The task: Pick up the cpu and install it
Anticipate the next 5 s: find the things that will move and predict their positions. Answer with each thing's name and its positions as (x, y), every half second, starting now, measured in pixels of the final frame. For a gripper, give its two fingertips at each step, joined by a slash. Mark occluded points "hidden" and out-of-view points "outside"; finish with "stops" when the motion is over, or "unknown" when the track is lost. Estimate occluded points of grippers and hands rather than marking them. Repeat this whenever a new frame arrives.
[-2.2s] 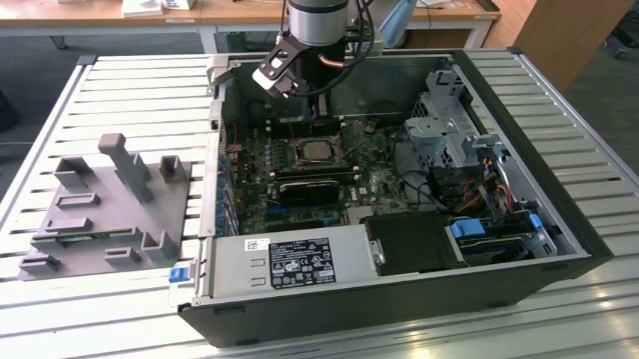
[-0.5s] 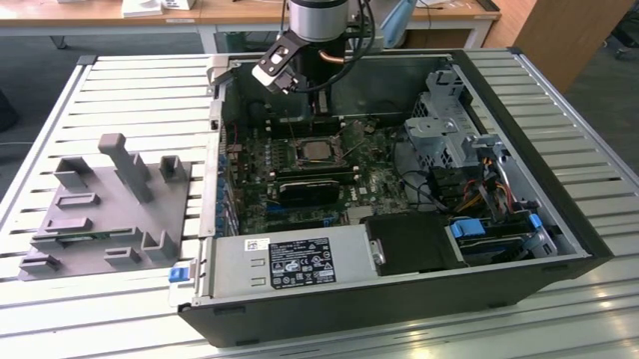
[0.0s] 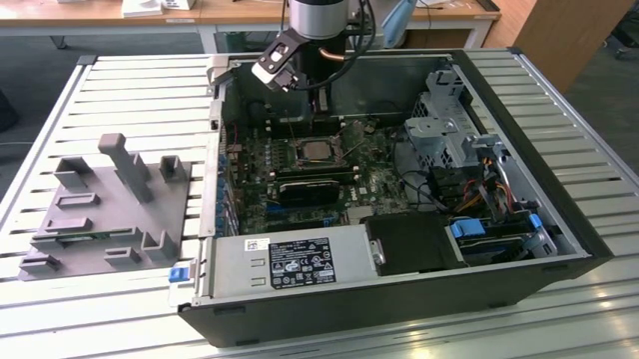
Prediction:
gripper: (319, 138)/(319, 137) (319, 136)/(319, 136) (319, 134)/(319, 134) (319, 132)/(319, 132) (319, 130)/(319, 130) (319, 128)/(319, 128) (320, 127)/(320, 127) (323, 127)/(323, 126) (325, 126)/(325, 126) stops

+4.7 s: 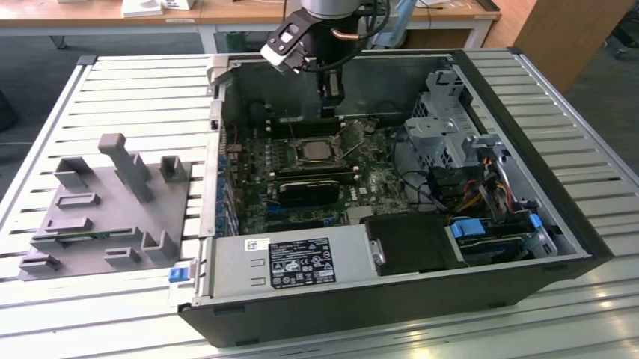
gripper: (328, 126)/(328, 126) (329, 126)/(329, 126) (330, 126)/(330, 126) (331, 126)/(331, 126) (333, 126)/(333, 126) (334, 126)/(334, 126) (336, 126)/(336, 125) (338, 125)/(338, 125) (340, 125)/(340, 125) stops

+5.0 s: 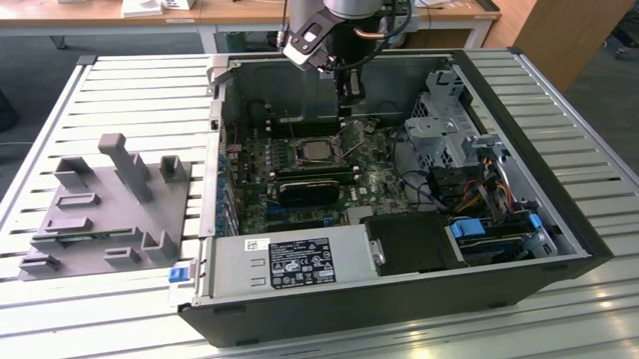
gripper: (344, 125)/(344, 125) (346, 125)/(345, 125) (347, 125)/(347, 124) (348, 125)/(348, 124) (350, 124)/(350, 124) (353, 124)/(353, 124) (355, 124)/(355, 124) (357, 124)/(356, 124) (358, 124)/(358, 124) stops

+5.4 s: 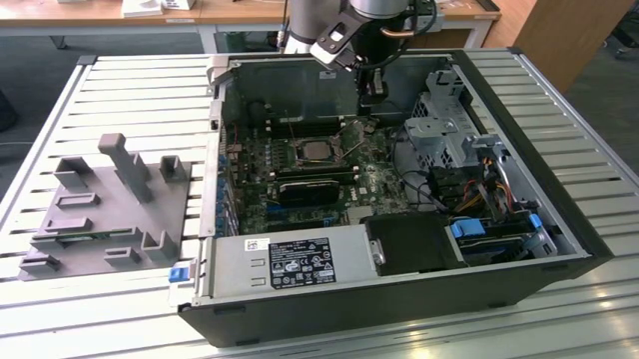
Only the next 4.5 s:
gripper: (363, 123)/(363, 123) (365, 123)/(365, 123) (367, 123)/(367, 123) (369, 123)/(369, 123) (370, 123)/(370, 123) (371, 124)/(371, 124) (372, 126)/(372, 126) (371, 130)/(371, 130) (372, 133)/(371, 133) (371, 137)/(371, 136)

